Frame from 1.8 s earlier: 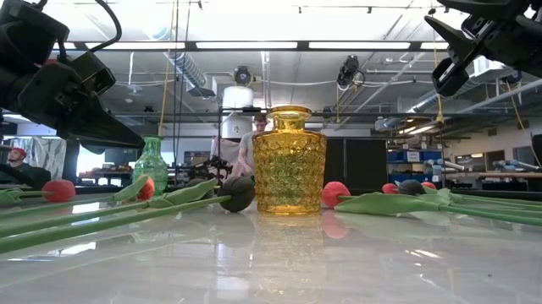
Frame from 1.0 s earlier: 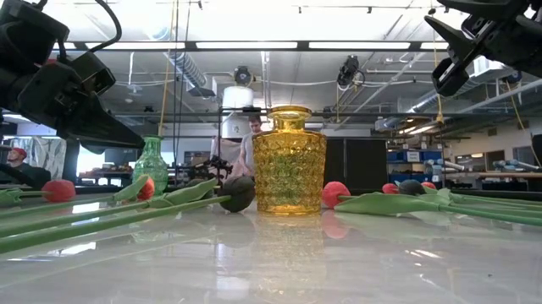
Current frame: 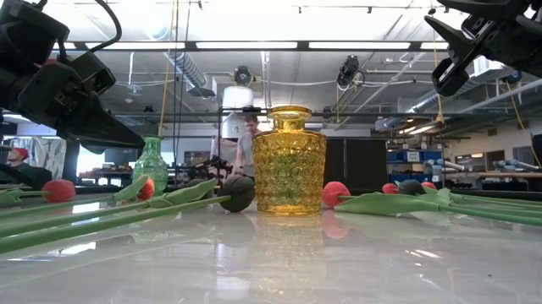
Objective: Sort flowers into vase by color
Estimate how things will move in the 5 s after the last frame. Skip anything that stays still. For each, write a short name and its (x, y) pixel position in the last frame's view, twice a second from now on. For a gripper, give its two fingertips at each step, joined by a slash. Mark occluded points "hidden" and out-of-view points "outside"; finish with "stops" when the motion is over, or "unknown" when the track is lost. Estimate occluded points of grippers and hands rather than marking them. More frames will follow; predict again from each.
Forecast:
robot's left gripper: (142, 146)/(138, 142) (142, 146)/(138, 142) (142, 146)/(138, 142) (143, 143)/(140, 138) (157, 100)/(155, 89) stops
robot's right gripper: (434, 4)/(423, 20) (434, 4)/(423, 20) (434, 4)/(423, 20) (434, 4)/(423, 20) (428, 9)/(419, 25) (428, 9)/(419, 26) (425, 10)/(417, 26) (419, 18)/(412, 33) stops

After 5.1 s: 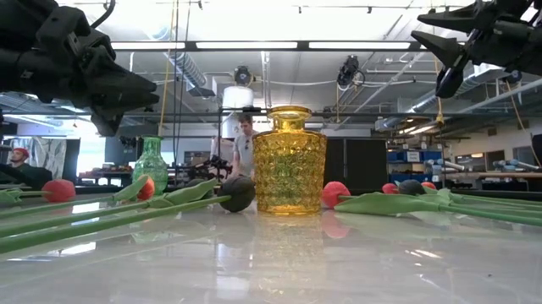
robot's right gripper: (417, 20)/(411, 34) (417, 20)/(411, 34) (419, 15)/(413, 28) outside/(410, 4) outside/(378, 5) (357, 3)/(357, 12) (391, 70)/(396, 72) (423, 103)/(430, 104) (416, 144)/(423, 145) (411, 185)/(422, 185) (407, 193)/(418, 193)

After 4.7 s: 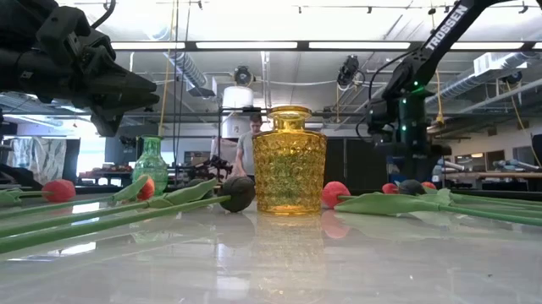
red tulip: (419, 191) (419, 191) (419, 191) (406, 174) (382, 136) (329, 30) (306, 39) (282, 48) (283, 58) stops
robot's right gripper: (410, 191)/(422, 191) (407, 193)/(416, 193) (412, 195)/(417, 195) (418, 197)/(418, 197) (378, 140)/(378, 140) (326, 31)/(326, 31) (283, 29)/(284, 29) (277, 39)/(277, 39) (280, 52)/(281, 52) stops

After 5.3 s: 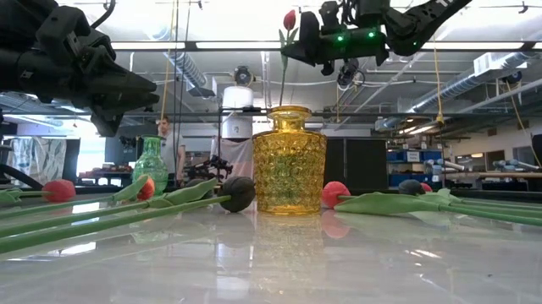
red tulip: (285, 61) (284, 64) (285, 65) (283, 83) (290, 93) (296, 99) stops
robot's left gripper: (157, 99)/(154, 89) (157, 99)/(154, 88) (157, 99)/(154, 89) (157, 99)/(154, 88) (157, 99)/(154, 88) (157, 99)/(154, 88) (157, 99)/(154, 89) (157, 99)/(154, 89) (157, 100)/(155, 87) (155, 106)/(154, 93) (154, 113)/(153, 100)
robot's right gripper: (282, 51)/(283, 52) (280, 55)/(281, 56) (280, 55)/(282, 57) (279, 55)/(282, 59) (279, 59)/(284, 65) (280, 65)/(287, 76) (275, 43)/(282, 56) (290, 16)/(296, 28) (323, 23)/(328, 38) (347, 66)/(355, 87) (408, 136)/(431, 141)

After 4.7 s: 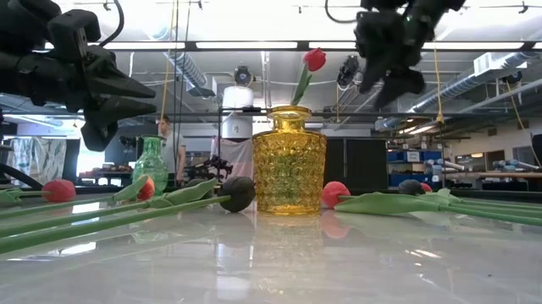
orange-red tulip: (467, 193) (467, 193) (467, 193) (467, 193) (459, 194) (455, 195) (455, 184) (421, 106) (387, 59) (353, 12) (321, 18)
robot's right gripper: (363, 94)/(376, 111) (421, 145)/(448, 147) (420, 171)/(447, 173) (431, 189)/(456, 191) (434, 207)/(456, 205) (437, 198)/(439, 198) (436, 183)/(436, 183) (392, 98)/(392, 98) outside outside outside

